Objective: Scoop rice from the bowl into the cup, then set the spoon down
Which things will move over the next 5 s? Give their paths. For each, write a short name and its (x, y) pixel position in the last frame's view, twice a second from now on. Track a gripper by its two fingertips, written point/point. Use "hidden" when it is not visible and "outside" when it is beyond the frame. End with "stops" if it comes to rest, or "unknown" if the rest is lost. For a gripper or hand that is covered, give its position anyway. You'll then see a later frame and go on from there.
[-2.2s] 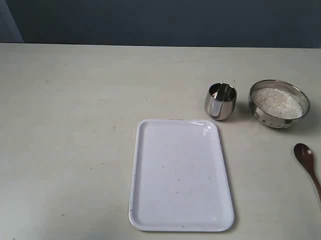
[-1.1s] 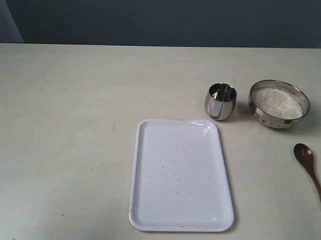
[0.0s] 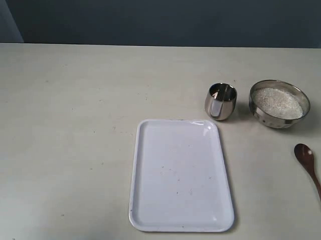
robot's right gripper: outside outside (311, 193)/outside (309, 204)/outside (314, 199)/outside (313, 206)/outside (318, 206)/outside outside outside outside outside

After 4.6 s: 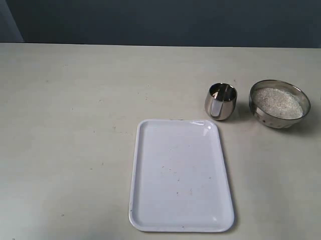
brown wooden spoon: hidden hidden hidden (319, 71) (309, 82) (318, 47) (310, 69) hidden (318, 51) (309, 63) (305, 77)

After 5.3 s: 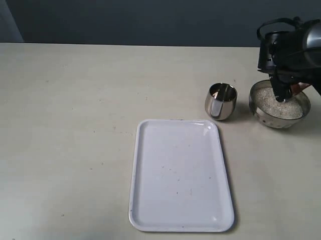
brown wooden spoon: (308, 83) (306, 86) (300, 92) (296, 98) (293, 104) (294, 102) (296, 99) (294, 96) (290, 94) (292, 96) (293, 98)
robot's right gripper: outside outside outside outside outside/(320, 105) outside outside outside (320, 109)/outside outside (320, 119)/outside

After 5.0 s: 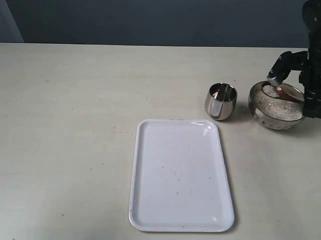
brown wooden spoon: (293, 98) (294, 99) (290, 95) (282, 98) (273, 101) (261, 104) (261, 104) (260, 104) (248, 94) stops
robot's right gripper: (320, 119)/outside (320, 119)/outside (314, 118)/(318, 113) (301, 120)/(305, 116) (291, 121)/(297, 117) (273, 123)/(278, 118) (273, 123)/(279, 118) (273, 123)/(278, 118) (257, 110)/(262, 105) (262, 112)/(267, 107) (262, 110)/(267, 105)

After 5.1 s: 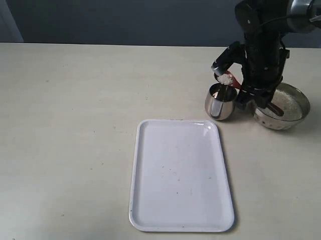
brown wooden spoon: (248, 93) (250, 91) (250, 97) (251, 88) (252, 89) (252, 91) (255, 90) (260, 92) (255, 91) stops
robot's right gripper: (262, 108)/(267, 103) (265, 106)/(269, 101) (265, 111)/(269, 105) (266, 102)/(270, 96) (269, 104)/(273, 97) (268, 100)/(271, 93) (269, 97)/(272, 90) (278, 100)/(282, 93) (269, 95)/(272, 87) (267, 91)/(269, 83) (271, 88)/(273, 80)

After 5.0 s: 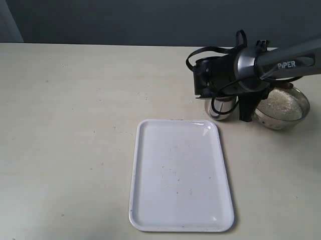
brown wooden spoon: (256, 89) (257, 83) (256, 95) (224, 121) (189, 142) (192, 154) (178, 169) stops
robot's right gripper: (271, 88)/(273, 80) (271, 82)/(273, 74) (274, 106)/(278, 98) (230, 142)/(238, 138) (190, 163)/(197, 160) (195, 175)/(202, 173) (191, 181)/(203, 176) (192, 141)/(200, 137) (220, 82)/(220, 82) (254, 105)/(254, 105) (302, 94)/(302, 94)

